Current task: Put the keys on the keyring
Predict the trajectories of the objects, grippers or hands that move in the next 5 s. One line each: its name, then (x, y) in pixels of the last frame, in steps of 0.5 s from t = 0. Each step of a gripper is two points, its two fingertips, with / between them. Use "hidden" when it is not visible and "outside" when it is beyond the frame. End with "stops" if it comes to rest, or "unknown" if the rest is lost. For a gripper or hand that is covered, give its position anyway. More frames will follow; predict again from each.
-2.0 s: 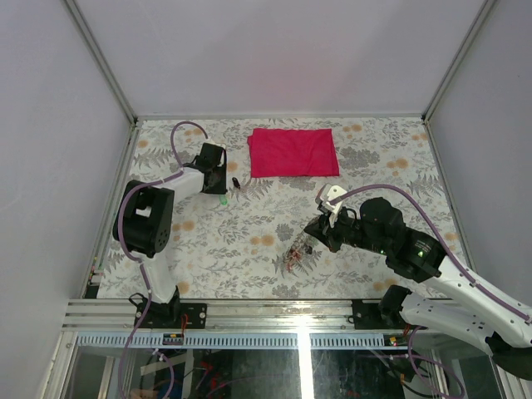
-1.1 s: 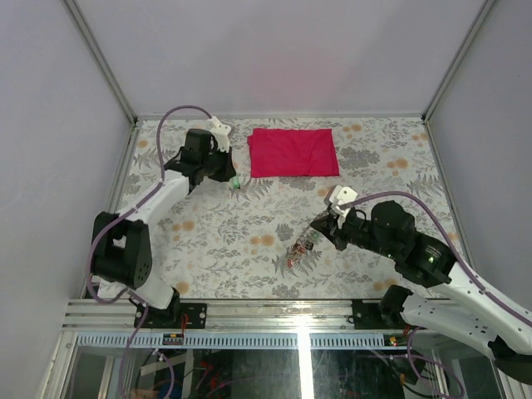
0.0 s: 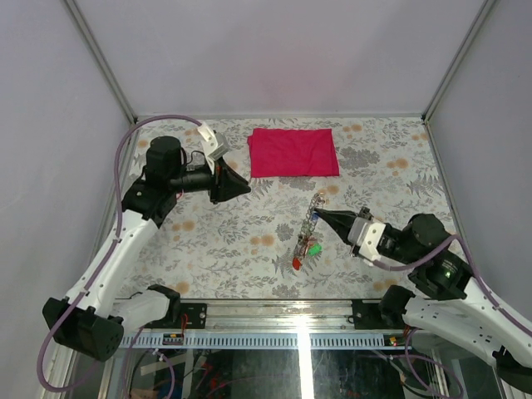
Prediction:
large metal keyring with tagged keys: (308, 229) (349, 208) (339, 211) (354, 209) (370, 207) (382, 206) (389, 207) (399, 206) (400, 207) (400, 204) (397, 204)
robot's left gripper: (250, 184)/(252, 188) (265, 195)/(270, 197) (238, 200)/(256, 194) (230, 190)/(244, 178) (274, 199)/(297, 202) (298, 228)/(317, 237) (303, 239)/(314, 246) (306, 241)/(315, 247) (307, 244)/(317, 249) (309, 246)/(314, 249) (305, 244)/(313, 247)
robot's right gripper: (314, 209)/(314, 209) (350, 192)/(350, 192) (351, 195)/(351, 195) (350, 195)/(350, 195) (358, 193)/(358, 193) (418, 185)/(418, 185) (419, 188)/(419, 188) (416, 188)/(416, 188) (411, 188)/(411, 188) (410, 187)/(410, 187) (406, 187)/(406, 187)

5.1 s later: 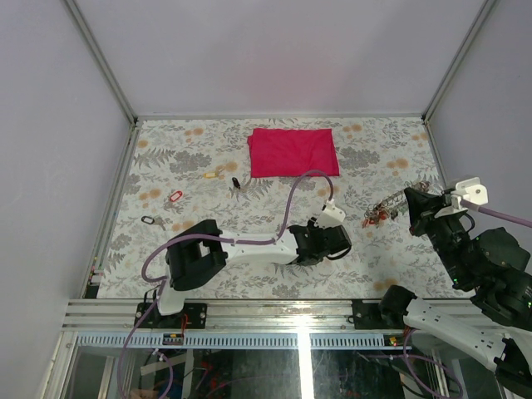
large metal keyring with tagged keys: (396, 204) (392, 206) (385, 211) (382, 212) (382, 212) (382, 212) (378, 211) (347, 216) (348, 216) (354, 217) (355, 217)
key with green tag: hidden hidden (316, 249) (316, 249) (316, 249) (315, 248) (309, 239) (299, 224) (287, 259) (285, 266) (285, 265)
robot's left gripper: (307, 241)/(314, 245) (305, 243)/(315, 245) (301, 241)/(310, 238) (301, 247)/(309, 243) (304, 249)/(310, 247) (308, 249)/(308, 249) (298, 235)/(298, 235) (294, 216)/(294, 217) (281, 259)/(281, 259) stops
robot's right gripper: (406, 187)/(406, 187) (404, 188)/(404, 188) (400, 189)/(400, 189) (398, 190)/(398, 190) (397, 191)/(397, 191) (396, 191)/(396, 191) (392, 192)/(392, 192) (360, 196)/(360, 196) stops

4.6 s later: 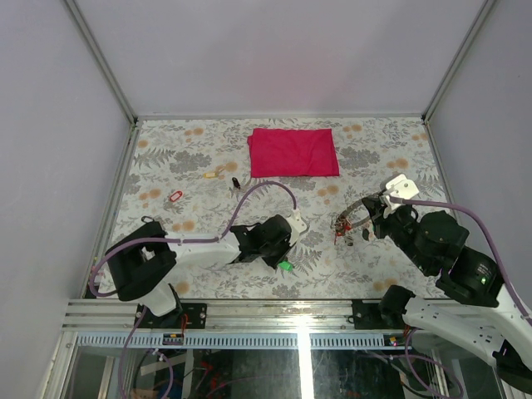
large metal keyring with tagged keys: (356, 217) (355, 218) (351, 217) (343, 220) (322, 234) (312, 238) (309, 238) (306, 240) (301, 234) (300, 229) (300, 229)
key with green tag: (285, 265) (285, 265) (285, 264) hidden (294, 222) (293, 226) (293, 231) (292, 231) (290, 229) (291, 225) (292, 222)
robot's left gripper: (282, 258)/(283, 259) (280, 258)/(282, 260) (281, 258)/(282, 258) (284, 240)/(284, 240) (294, 217)/(294, 217) (292, 219)/(292, 219) (296, 226)/(296, 226) (296, 226)/(296, 226) (293, 221)/(293, 221) (296, 217)/(296, 217) (297, 212)/(297, 212)
robot's right gripper: (363, 198)/(363, 198) (363, 198)/(363, 198) (363, 198)/(363, 198) (358, 199)/(358, 199) (325, 219)/(325, 219) (315, 219)/(315, 219) (315, 222)/(315, 222) (309, 223)/(309, 223) (306, 216)/(306, 216) (303, 209)/(303, 209) (305, 209)/(305, 209)

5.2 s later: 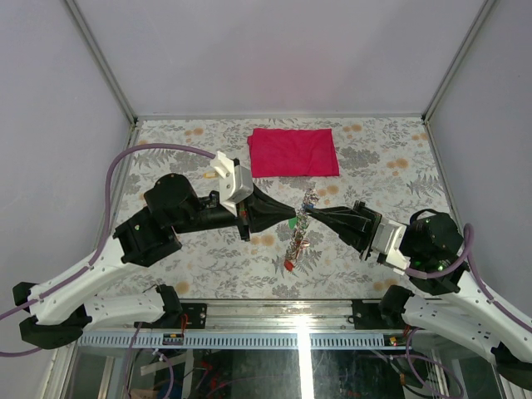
large metal keyring with tagged keys: (300, 229) (301, 229) (301, 229) (300, 229) (299, 225) (299, 215) (301, 203) (299, 204) (298, 201) (301, 205) (303, 217)
key with green tag: (293, 221) (294, 221) (294, 222) (295, 222) (294, 219) (295, 211) (303, 203) (307, 202) (306, 199) (310, 201) (311, 212)
robot's left gripper: (298, 212)/(298, 212) (299, 213)/(299, 213) (299, 213)/(299, 213) (299, 213)/(299, 213) (300, 213)/(300, 213) (302, 201)/(302, 201) (306, 194)/(306, 194) (311, 191)/(311, 192) (314, 187)/(317, 193) (302, 193)/(305, 208) (290, 192)/(292, 210)
robot's right gripper: (305, 209)/(305, 209) (305, 208)/(305, 208) (305, 209)/(305, 209) (304, 209)/(304, 209) (301, 208)/(301, 208) (300, 195)/(300, 195) (303, 188)/(303, 188) (303, 184)/(303, 184) (305, 176)/(305, 176) (307, 185)/(307, 185) (311, 196)/(311, 196)

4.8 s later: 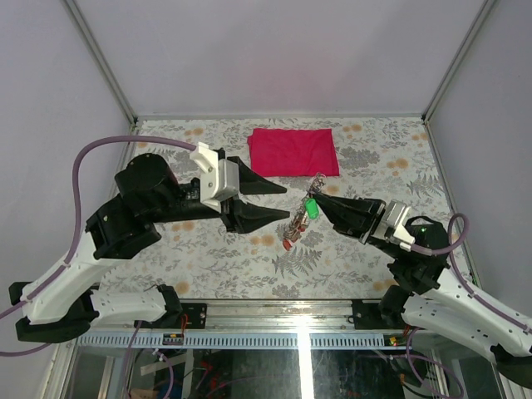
large metal keyring with tagged keys: (303, 211) (301, 228) (302, 231) (301, 233) (301, 232) (301, 231) (301, 230) (308, 224) (307, 216) (300, 217) (294, 212)
key with green tag: (312, 207) (310, 221) (309, 228) (309, 229) (310, 230) (311, 229) (312, 229) (312, 215) (312, 205) (309, 201) (303, 200)
robot's left gripper: (289, 192)/(292, 211) (294, 194)/(296, 209) (301, 203)/(302, 214) (304, 208)/(304, 215) (307, 210)/(306, 216) (308, 214)/(308, 217) (310, 211)/(310, 211) (308, 205)/(308, 205) (303, 191)/(303, 191) (301, 192)/(301, 192) (295, 188)/(295, 189)
robot's right gripper: (311, 191)/(311, 191) (308, 207)/(308, 207) (305, 211)/(305, 211) (305, 213)/(305, 213) (306, 214)/(306, 214) (306, 214)/(306, 214) (307, 212)/(307, 212) (328, 210)/(333, 200) (324, 190)/(334, 179) (311, 190)/(321, 183) (318, 180)/(325, 178)

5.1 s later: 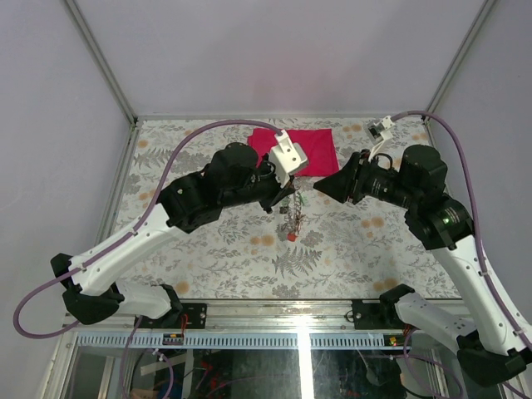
large metal keyring with tagged keys: (293, 209) (299, 211) (295, 210) (297, 210) (297, 211) (295, 214) (296, 224) (298, 234) (300, 239) (298, 237) (296, 233)
key with green tag: (301, 199) (302, 198) (302, 199) (303, 198) (303, 198) (303, 203) (302, 214) (301, 224) stops
robot's left gripper: (294, 188)/(294, 188) (296, 189)/(296, 189) (296, 189)/(296, 190) (296, 190)/(296, 190) (296, 190)/(296, 190) (298, 193)/(298, 193) (297, 195)/(297, 195) (297, 209)/(297, 209) (301, 218)/(301, 218) stops
robot's right gripper: (315, 184)/(320, 182) (307, 187)/(312, 185) (300, 192)/(303, 191) (301, 190)/(301, 190) (304, 190)/(304, 190) (304, 193)/(304, 193) (309, 192)/(315, 188) (316, 210)/(322, 196) (308, 217)/(309, 207) (305, 220)/(305, 214) (301, 221)/(301, 218)

